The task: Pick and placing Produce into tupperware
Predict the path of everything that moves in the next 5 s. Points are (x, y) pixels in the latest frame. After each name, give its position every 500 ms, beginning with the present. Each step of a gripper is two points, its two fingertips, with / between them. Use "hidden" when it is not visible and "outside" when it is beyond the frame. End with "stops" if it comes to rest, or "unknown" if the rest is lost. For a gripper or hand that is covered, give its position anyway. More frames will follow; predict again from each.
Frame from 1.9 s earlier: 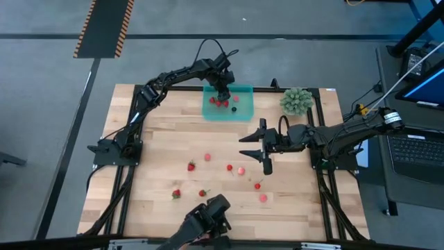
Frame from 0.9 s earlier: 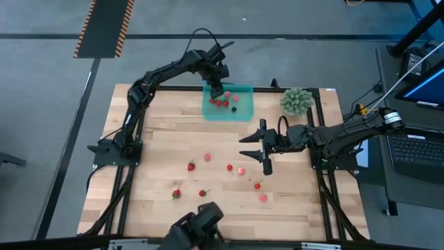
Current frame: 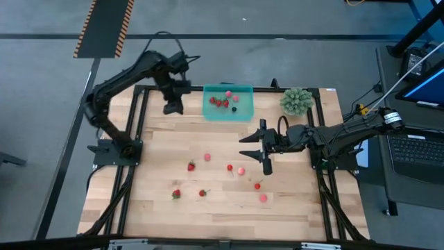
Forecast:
robot's left gripper: (182, 111)/(182, 114) (177, 127)/(176, 131) (182, 132)/(181, 139) (183, 141)/(181, 150) (185, 146)/(182, 156) (188, 143)/(185, 153) stops
robot's right gripper: (239, 152)/(239, 142) (239, 150)/(240, 141) (237, 155)/(239, 141) (241, 166)/(243, 153) (240, 174)/(243, 162) (242, 177)/(244, 165) (240, 178)/(242, 165) (240, 177)/(241, 167) (236, 174)/(237, 170) (226, 145)/(227, 140) (233, 101)/(236, 98)

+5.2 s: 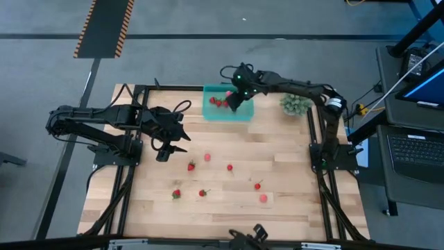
robot's right gripper: (233, 100)/(236, 98) (232, 97)/(235, 96) (229, 98)/(233, 97) (226, 98)/(233, 96) (233, 104)/(237, 99) (238, 119)/(242, 112) (247, 141)/(251, 134) (243, 161)/(246, 154) (240, 168)/(243, 161) (249, 185)/(254, 175) (255, 188)/(263, 180)

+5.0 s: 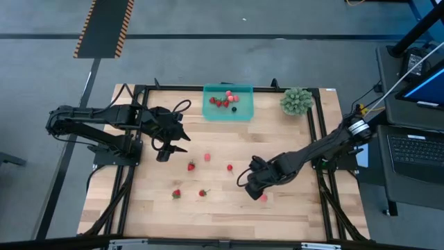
robot's right gripper: (255, 188)/(263, 180) (257, 194)/(267, 187) (259, 202)/(270, 197) (259, 202)/(269, 196) (260, 201)/(266, 198) (255, 204)/(259, 201) (233, 167)/(237, 163) (230, 122)/(233, 118) (233, 104)/(237, 103) stops

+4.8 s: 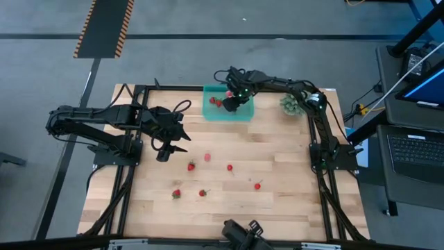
robot's right gripper: (233, 106)/(236, 104) (232, 107)/(236, 104) (231, 106)/(237, 103) (232, 102)/(238, 98) (242, 129)/(247, 122) (251, 163)/(256, 156) (252, 176)/(260, 170) (251, 185)/(264, 180) (253, 185)/(266, 181) (262, 184)/(274, 179) (247, 190)/(259, 186)

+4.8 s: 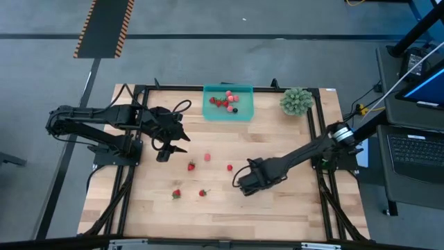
robot's right gripper: (256, 187)/(268, 183) (246, 189)/(258, 186) (239, 186)/(251, 183) (229, 176)/(239, 171) (223, 167)/(232, 160) (225, 172)/(233, 163) (226, 171)/(232, 164) (227, 170)/(231, 166) (227, 171)/(231, 168) (222, 160)/(225, 157) (219, 120)/(223, 118)

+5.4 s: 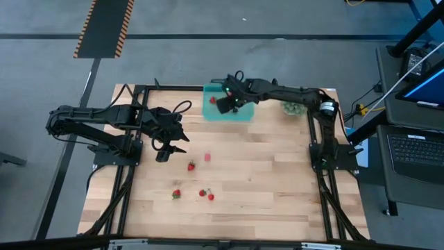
robot's left gripper: (189, 142)/(186, 152) (189, 142)/(186, 152) (189, 142)/(186, 152) (191, 141)/(188, 151) (191, 141)/(188, 151) (191, 141)/(188, 151) (188, 142)/(185, 152) (184, 143)/(182, 153) (175, 145)/(173, 158) (180, 152)/(181, 165) (175, 151)/(175, 164)
robot's right gripper: (228, 105)/(232, 103) (231, 105)/(235, 103) (237, 104)/(240, 103) (236, 107)/(239, 104) (234, 110)/(238, 107) (233, 105)/(238, 101) (240, 119)/(245, 114) (240, 144)/(244, 138) (232, 148)/(237, 143) (232, 149)/(237, 143) (239, 150)/(244, 145)

